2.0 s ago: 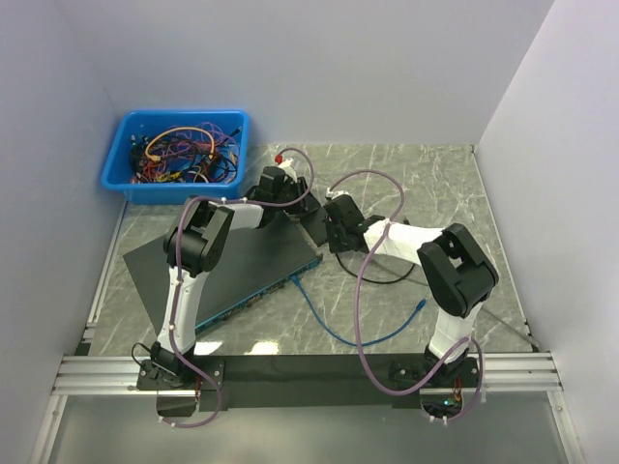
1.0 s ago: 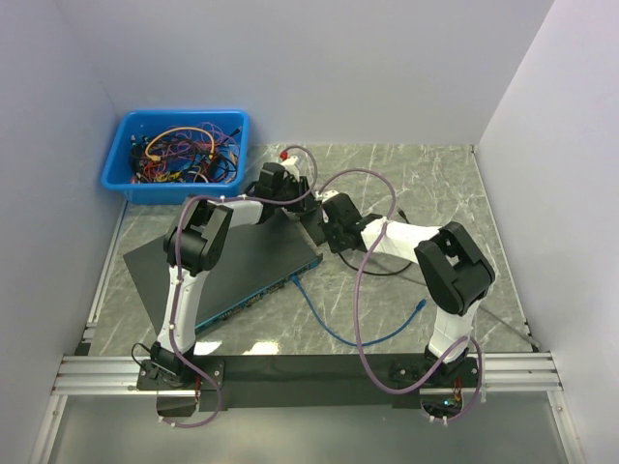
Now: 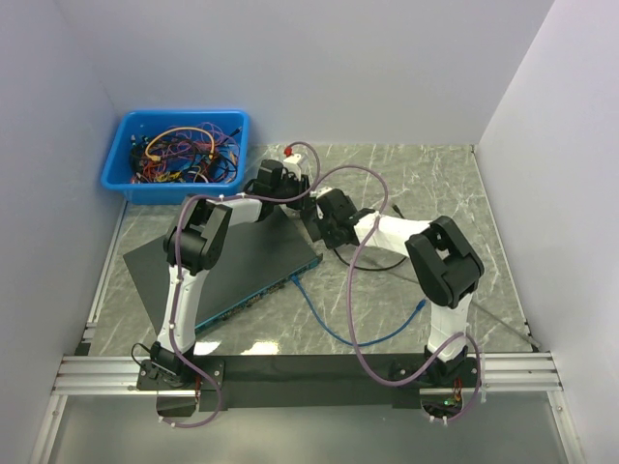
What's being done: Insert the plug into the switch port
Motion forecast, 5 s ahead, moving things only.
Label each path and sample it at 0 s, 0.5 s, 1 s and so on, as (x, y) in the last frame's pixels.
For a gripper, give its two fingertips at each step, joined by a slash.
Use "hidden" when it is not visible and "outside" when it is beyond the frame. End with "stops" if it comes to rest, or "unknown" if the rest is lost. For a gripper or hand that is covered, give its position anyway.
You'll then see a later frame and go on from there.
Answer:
robot's right gripper: (329, 241)/(331, 240) (328, 235)/(330, 235) (330, 226)/(342, 223) (363, 249)/(374, 249) (370, 253)/(382, 253) (364, 257)/(376, 257) (359, 257)/(372, 257) (358, 258)/(372, 258) (363, 259)/(375, 259) (372, 258)/(372, 258) (368, 239)/(391, 240)

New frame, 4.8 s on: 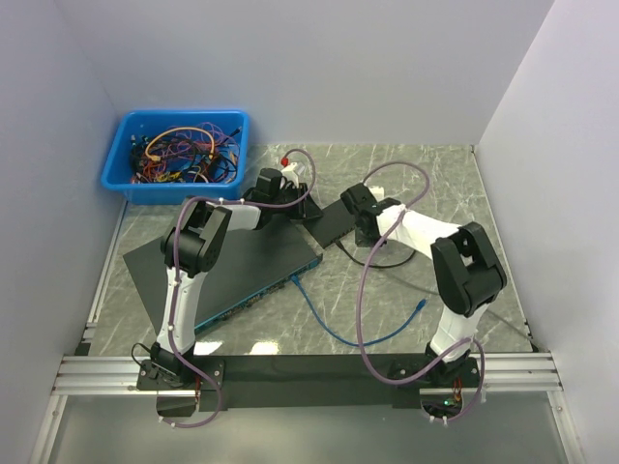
grey cable with plug: (452, 298) (452, 298) (452, 298) (451, 300) (441, 321) (426, 326) (417, 323) (418, 322) (416, 320) stops
large dark network switch: (223, 263) (223, 263) (221, 265) (221, 265) (221, 265) (217, 266) (207, 270) stops
blue ethernet cable: (352, 336) (352, 336) (350, 337) (350, 337) (350, 337) (347, 340) (337, 350) stops
robot's left gripper: (316, 213)/(321, 214) (316, 214)/(321, 214) (315, 215)/(319, 216) (315, 215)/(319, 216) (315, 215)/(319, 216) (314, 215)/(318, 215) (311, 220)/(316, 220) (314, 223)/(320, 222) (338, 229)/(345, 230) stops
robot's right gripper: (368, 245)/(374, 245) (372, 259)/(404, 262) (366, 270)/(396, 276) (371, 271)/(397, 276) (374, 273)/(377, 273) (356, 276)/(356, 276) (343, 272)/(343, 272) (343, 267)/(343, 267) (344, 262)/(344, 262) (344, 253)/(344, 253) (342, 251)/(342, 251)

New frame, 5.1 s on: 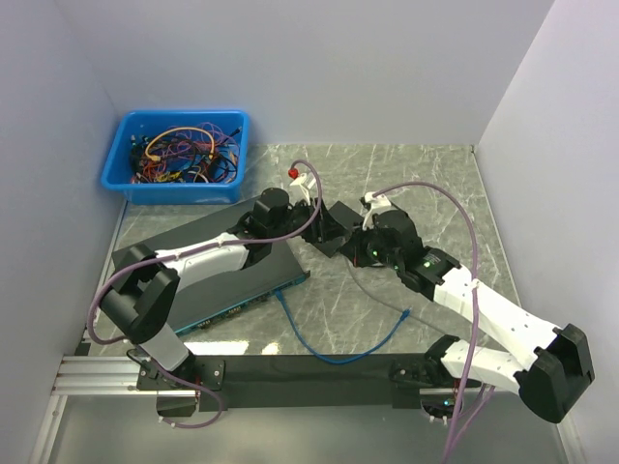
grey cable with plug: (414, 316) (413, 314) (413, 313) (404, 312) stops
robot's left gripper: (341, 230)/(348, 232) (345, 231)/(348, 232) (346, 230)/(346, 230) (333, 232)/(333, 233) (333, 243)/(333, 243) (329, 237)/(329, 237) (333, 241)/(333, 241) (333, 239)/(333, 239) (333, 239)/(333, 239) stops
robot's right gripper: (342, 249)/(342, 249) (342, 242)/(342, 242) (329, 241)/(355, 233) (336, 243)/(342, 238) (332, 247)/(336, 242) (331, 246)/(335, 243) (329, 248)/(333, 245) (333, 253)/(336, 247) stops

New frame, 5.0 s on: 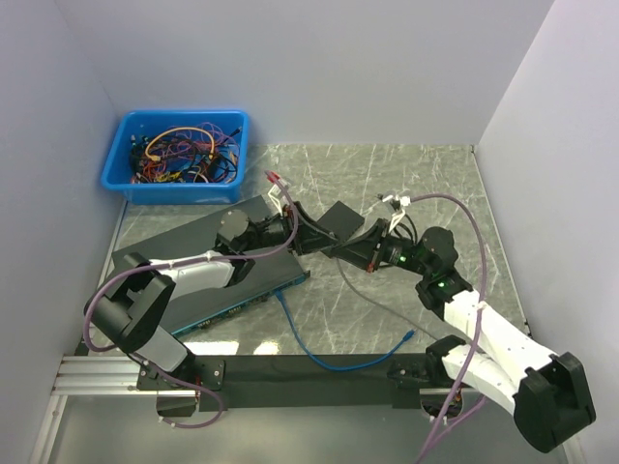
black cable: (395, 252) (395, 252) (395, 252) (395, 252) (390, 253) (381, 256) stops
grey cable with plug: (403, 317) (418, 324) (413, 339) (415, 329) (412, 313) (409, 313) (408, 315) (407, 318) (406, 317) stops
robot's left gripper: (338, 237)/(338, 241) (327, 225)/(333, 227) (317, 189)/(328, 189) (308, 201)/(317, 200) (320, 206)/(328, 207) (328, 206)/(335, 207) stops
robot's right gripper: (332, 249)/(332, 249) (365, 233)/(365, 233) (385, 233)/(385, 233) (369, 245)/(369, 245) (354, 242)/(354, 242) (346, 247)/(346, 247) (350, 254)/(350, 254) (344, 253)/(344, 253) stops

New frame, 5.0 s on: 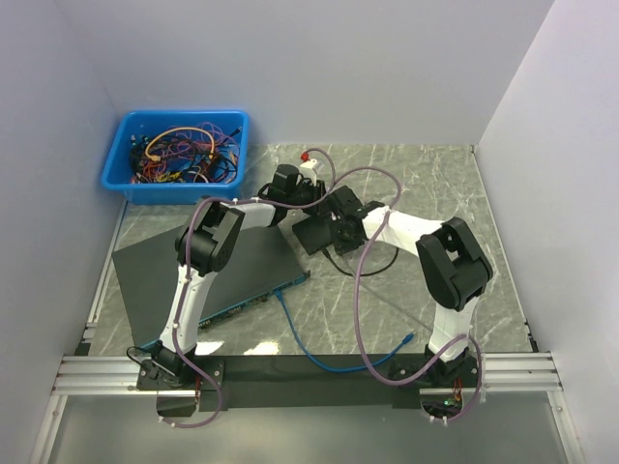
black cable: (379, 260) (379, 260) (378, 262) (376, 263) (376, 263) (376, 263) (375, 263) (370, 263) (367, 264) (370, 263) (375, 262)
grey cable with plug: (404, 313) (404, 311) (403, 311) (402, 310) (399, 307) (399, 306) (399, 304) stops

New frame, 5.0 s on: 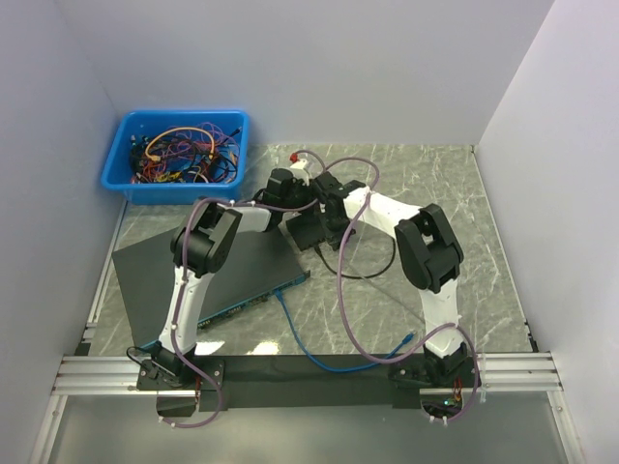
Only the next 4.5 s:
black cable: (375, 262) (379, 255) (379, 255) (378, 254) (377, 250) (377, 249) (383, 245) stops
grey cable with plug: (396, 301) (395, 300) (396, 298) (396, 297) (395, 292) (395, 291) (403, 288) (408, 289) (413, 289) (413, 289)
robot's left gripper: (326, 206)/(330, 207) (324, 206)/(328, 207) (324, 206)/(329, 208) (326, 205)/(330, 206) (324, 202)/(328, 203) (323, 200)/(328, 201) (317, 200)/(326, 201) (317, 205)/(327, 205) (295, 201)/(310, 201) (288, 237)/(304, 240)
robot's right gripper: (337, 246)/(337, 246) (339, 244)/(339, 244) (338, 243)/(339, 243) (337, 242)/(337, 242) (335, 238)/(335, 238) (334, 237)/(334, 237) (334, 232)/(339, 230) (328, 209)/(345, 206) (305, 231)/(333, 224) (291, 299)/(315, 281)

